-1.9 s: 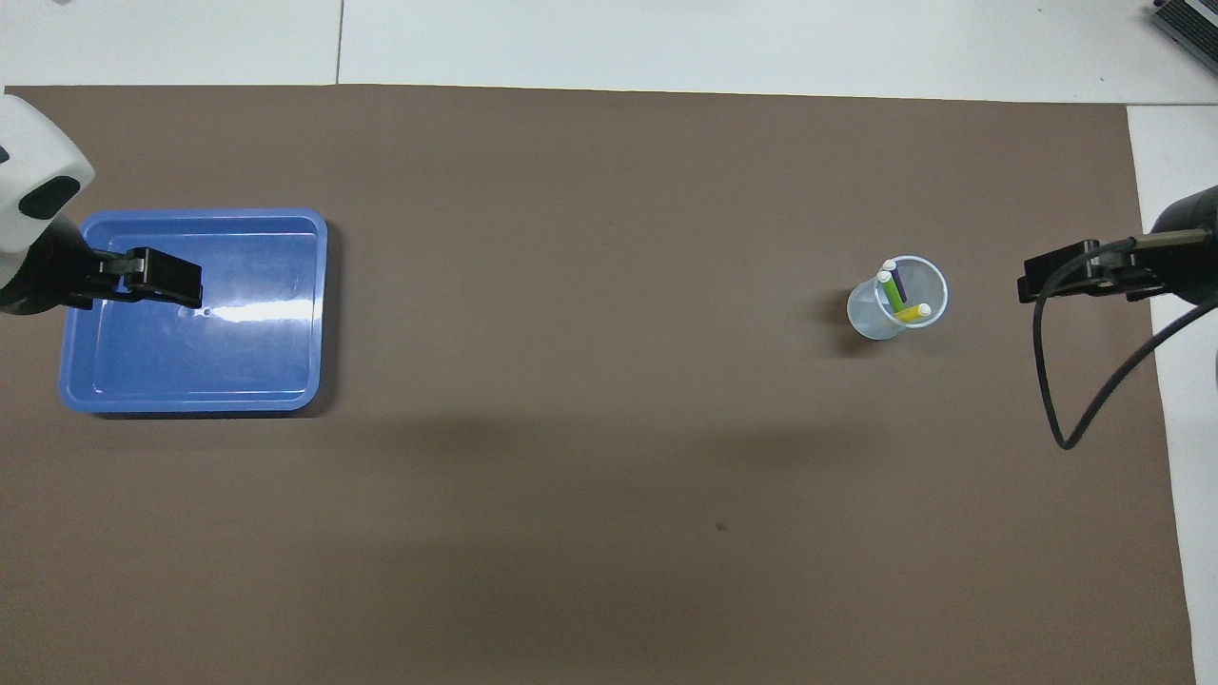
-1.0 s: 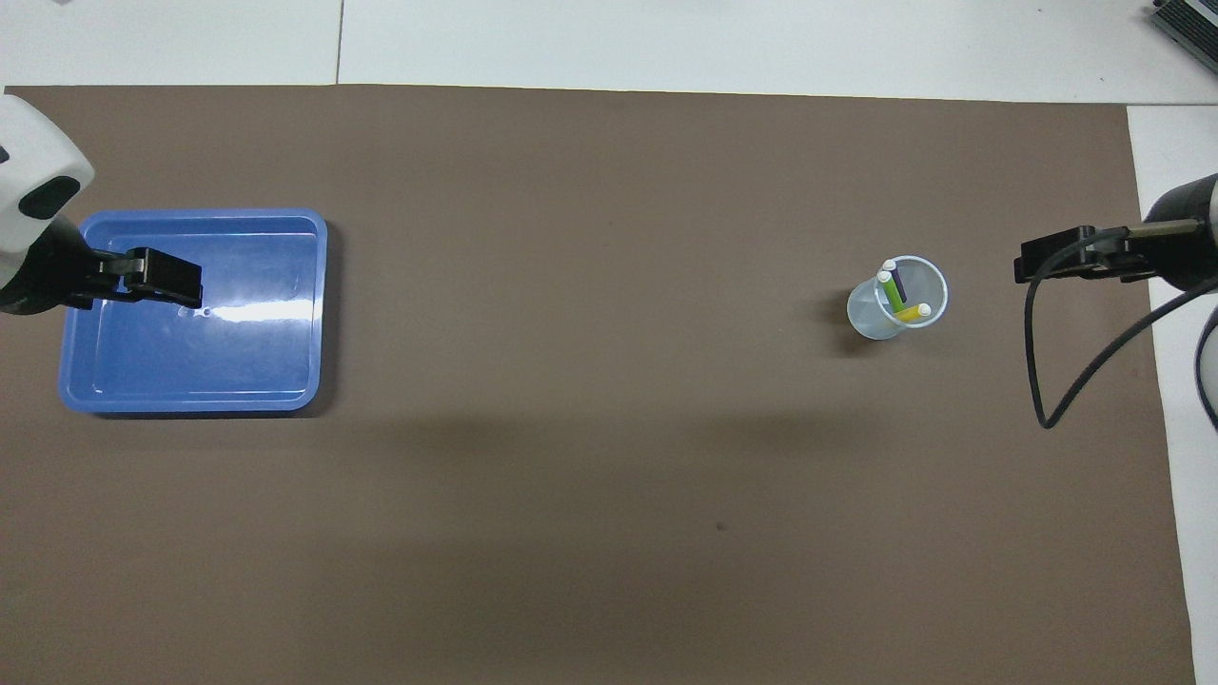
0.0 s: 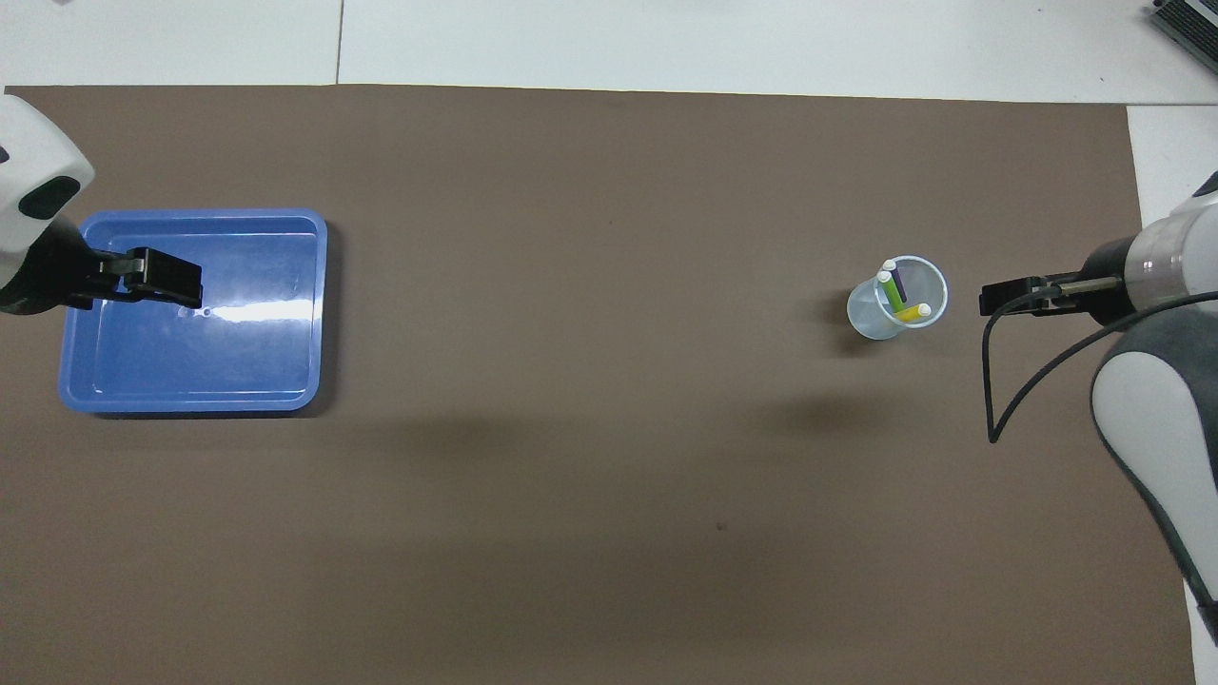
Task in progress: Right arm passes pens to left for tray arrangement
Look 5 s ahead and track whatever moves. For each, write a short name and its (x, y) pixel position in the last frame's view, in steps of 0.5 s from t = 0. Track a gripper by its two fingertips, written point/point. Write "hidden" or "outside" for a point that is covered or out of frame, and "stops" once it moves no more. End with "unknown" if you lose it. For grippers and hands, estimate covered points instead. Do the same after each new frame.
robot's right gripper: (1072, 301)/(986, 306) (1037, 304)/(960, 316) (999, 279)/(940, 291) (952, 277)/(896, 288) (937, 282)/(882, 292) (931, 298)/(887, 305) (924, 303)/(891, 308) (923, 313)/(891, 318) (930, 316)/(904, 319) stops

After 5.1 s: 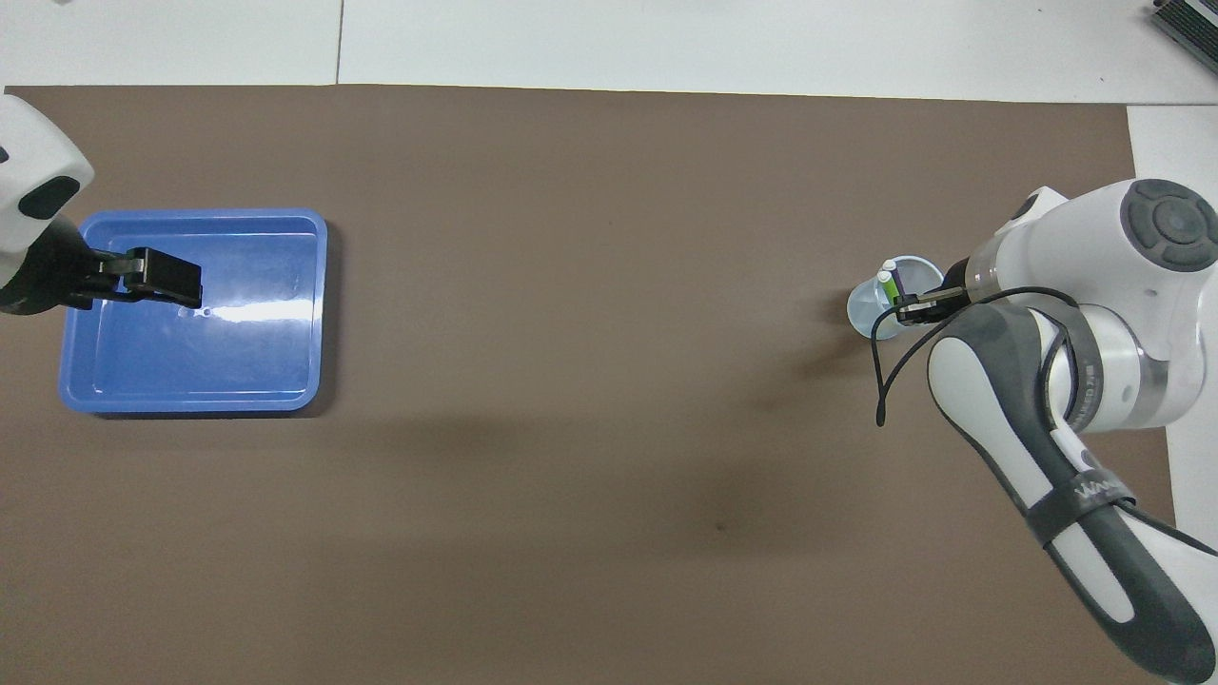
yellow pen: (902, 316) (905, 312) (911, 301) (924, 284) (920, 269) (833, 257) (692, 248) (519, 263) (473, 264) (449, 268) (434, 274)
purple pen: (898, 287) (898, 287) (912, 281) (930, 275) (926, 283) (923, 287) (923, 287) hidden hidden (923, 287) (923, 287)
robot's left gripper: (190, 295)/(86, 297) (189, 295)/(86, 297) (190, 294)/(86, 296) (189, 294)/(85, 296) (179, 294)/(75, 297) (135, 293)/(31, 303) (169, 293)/(85, 334) (226, 299)/(168, 368) (263, 286)/(233, 371) (299, 258)/(290, 352) (325, 234)/(328, 326)
robot's right gripper: (923, 315)/(905, 317) (922, 315)/(909, 317) (931, 301)/(917, 303) (955, 277)/(940, 279) (958, 264)/(942, 265) (862, 257)/(847, 256) (723, 253)/(708, 250) (535, 271)/(520, 264) (492, 269)/(478, 256) (469, 281)/(455, 268) (457, 286)/(443, 273)

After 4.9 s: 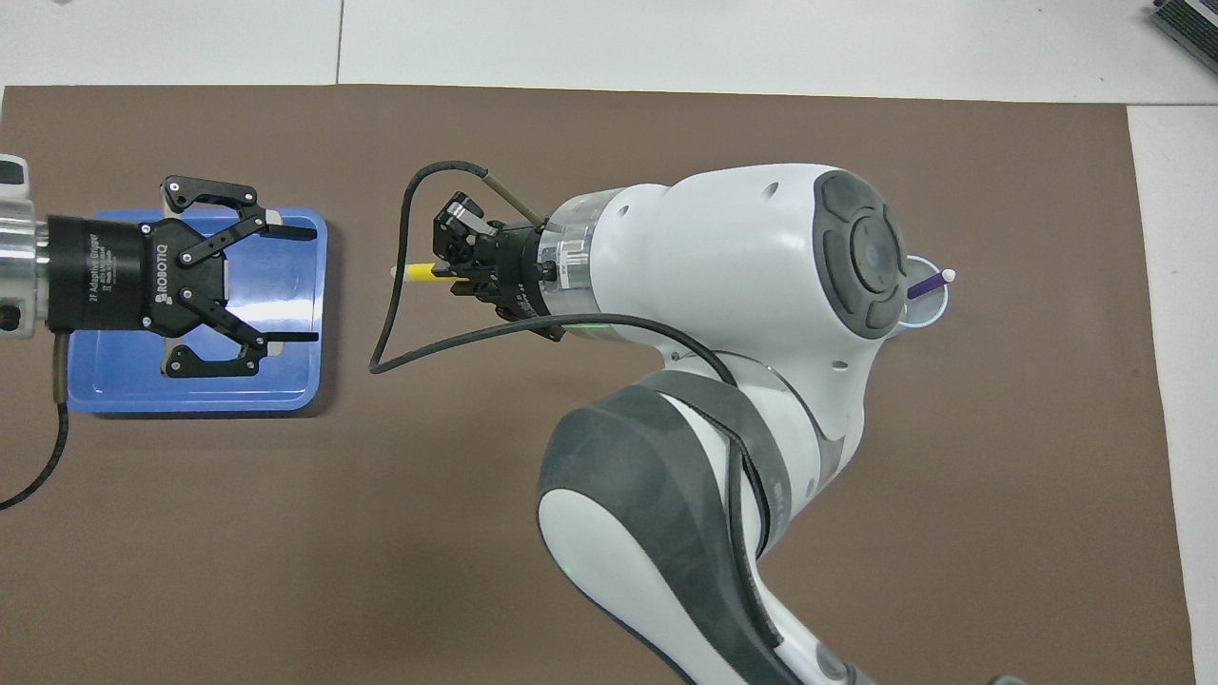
yellow pen: (434, 272) (432, 281) (427, 283) (423, 285) (424, 285) (418, 287) (415, 320) (403, 352) (362, 376) (275, 368) (232, 349)
robot's left gripper: (309, 235)/(311, 329) (377, 238)/(382, 324) (401, 236)/(409, 317) (420, 263)/(424, 302) (424, 273)/(426, 292) (427, 275)/(429, 294) (421, 299)/(419, 317) (395, 331)/(388, 346) (370, 350)/(359, 362) (273, 347)/(259, 352) (242, 331)/(227, 332)
robot's right gripper: (457, 282)/(442, 268) (457, 289)/(442, 275) (454, 290)/(440, 277) (449, 293)/(435, 280) (451, 292)/(437, 278) (456, 305)/(422, 274) (509, 326)/(423, 275) (614, 302)/(525, 262) (732, 305)/(649, 263) (829, 284)/(753, 233) (938, 265)/(857, 237)

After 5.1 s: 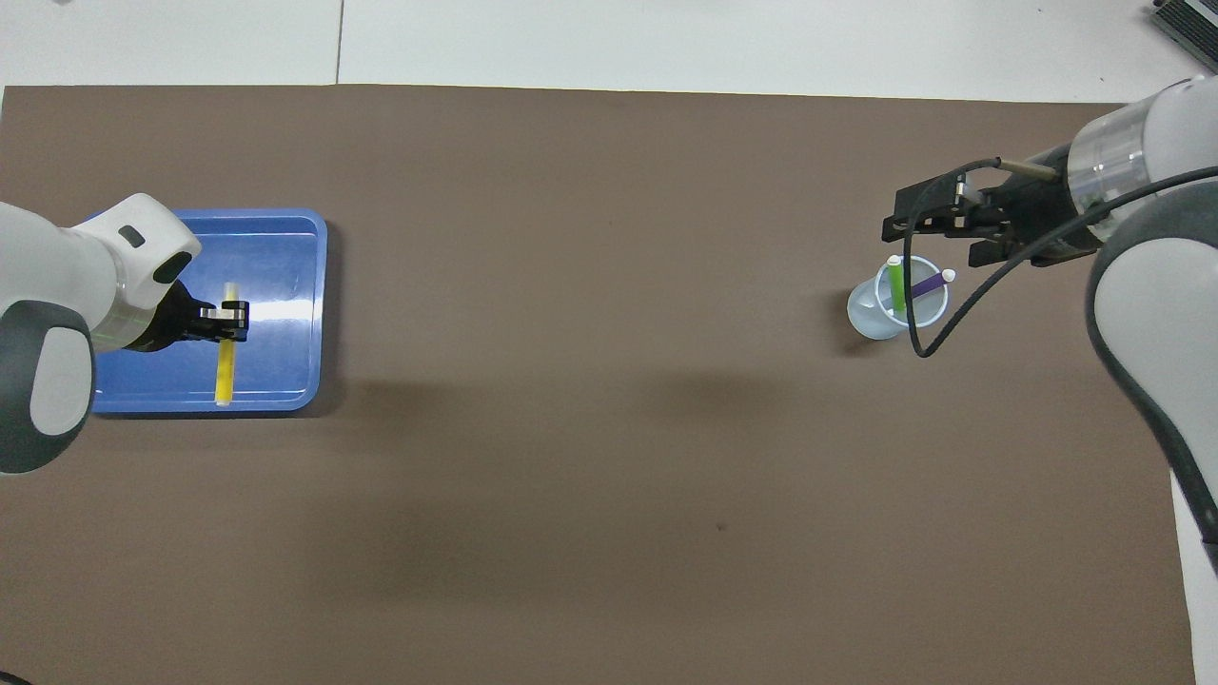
yellow pen: (226, 344) (179, 341) (153, 326) (149, 324) stops
robot's left gripper: (239, 330)/(223, 331) (190, 328)/(176, 328) (162, 314)/(148, 315) (156, 312)/(143, 313) (155, 307)/(142, 309) (148, 306)/(134, 307) (147, 306)/(134, 307) (160, 306)/(120, 308) (163, 296)/(99, 299) (163, 286)/(94, 287) (156, 276)/(85, 275)
robot's right gripper: (965, 257)/(885, 234) (985, 254)/(907, 260) (991, 266)/(921, 290) (999, 268)/(934, 290) (986, 259)/(931, 278) (973, 264)/(931, 277) (966, 268)/(927, 280) (970, 268)/(918, 284) (968, 272)/(919, 285) (956, 272)/(922, 280) (948, 272)/(920, 278)

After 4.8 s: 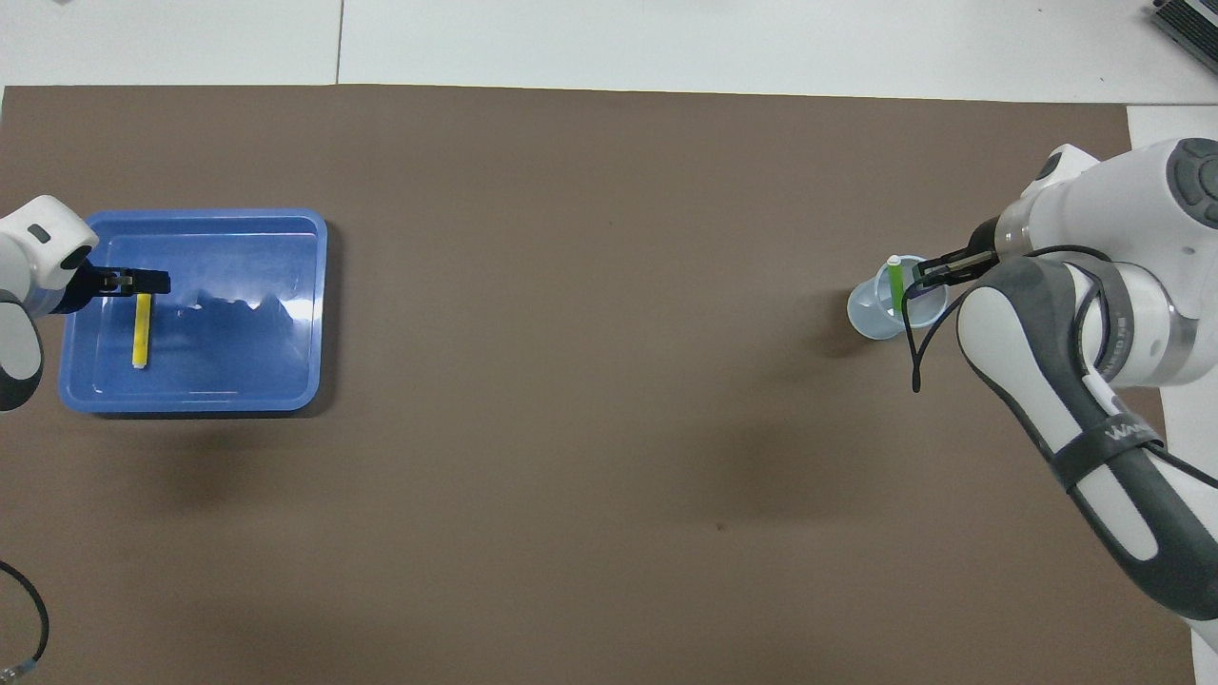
purple pen: (923, 287) (923, 287) (923, 287) (921, 286) (917, 281) (906, 259) (894, 236) (866, 225) (772, 253) (673, 277) (592, 298)
robot's left gripper: (161, 282)/(91, 283) (151, 273)/(77, 274) (165, 272)/(87, 284) (184, 278)/(112, 301) (212, 279)/(145, 313) (225, 288)/(159, 327) (254, 285)/(204, 346) (291, 262)/(263, 342) (319, 243)/(303, 328) (379, 214)/(374, 299) (409, 200)/(408, 284)
robot's right gripper: (949, 273)/(918, 280) (950, 269)/(924, 276) (946, 271)/(922, 277) (941, 274)/(922, 278) (938, 274)/(925, 277) (954, 248)/(940, 252) (951, 208)/(936, 213) (892, 205)/(876, 212) (794, 236)/(776, 240) (705, 266)/(689, 260) (603, 300)/(589, 286)

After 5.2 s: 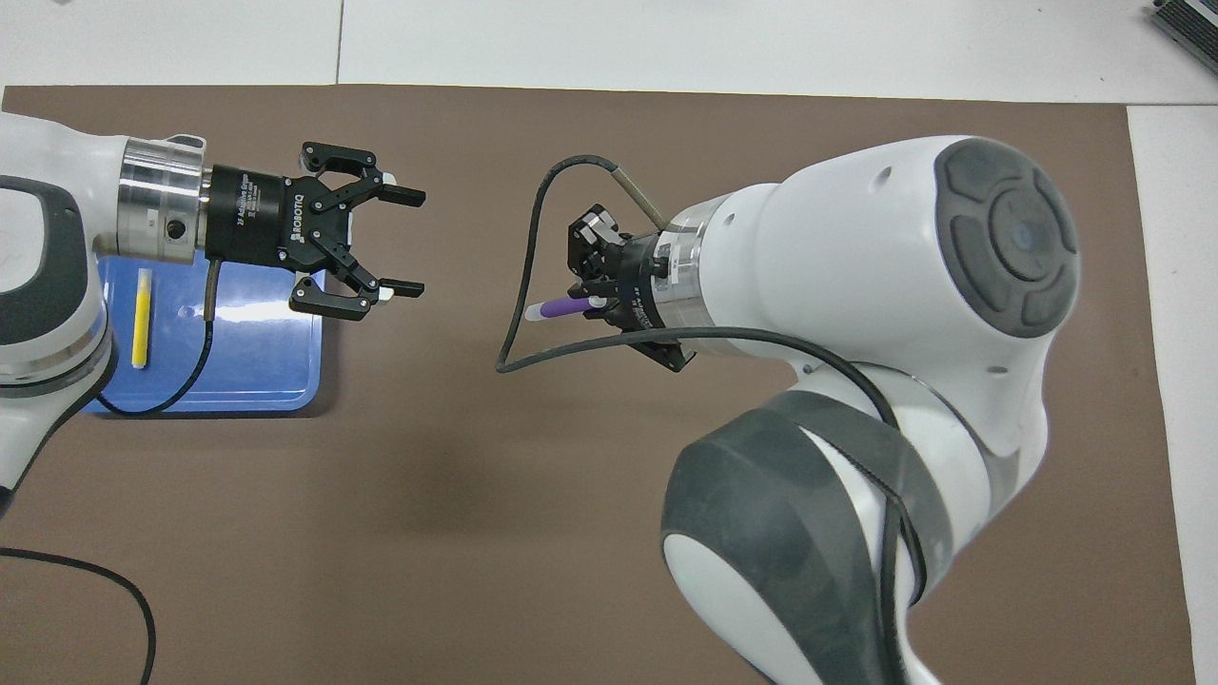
purple pen: (567, 306) (530, 311) (519, 323) (508, 335) (506, 337) (506, 337) (506, 337) (505, 337) (495, 333) (453, 336) (410, 371)
robot's left gripper: (418, 200)/(417, 284) (456, 206)/(453, 290) (490, 232)/(483, 315) (443, 259)/(429, 340) (480, 278)/(463, 358) (483, 287)/(468, 356) (495, 303)/(483, 355) (503, 330)/(499, 347) (495, 327)/(491, 344) (455, 327)/(450, 343) (412, 353)/(403, 366)
robot's right gripper: (593, 306)/(580, 290) (553, 315)/(545, 297) (526, 340)/(517, 322) (527, 340)/(518, 322) (527, 340)/(518, 322) (527, 340)/(518, 323) (527, 341)/(518, 324) (528, 341)/(518, 324) (531, 347)/(514, 319) (576, 379)/(517, 297) (664, 357)/(597, 286)

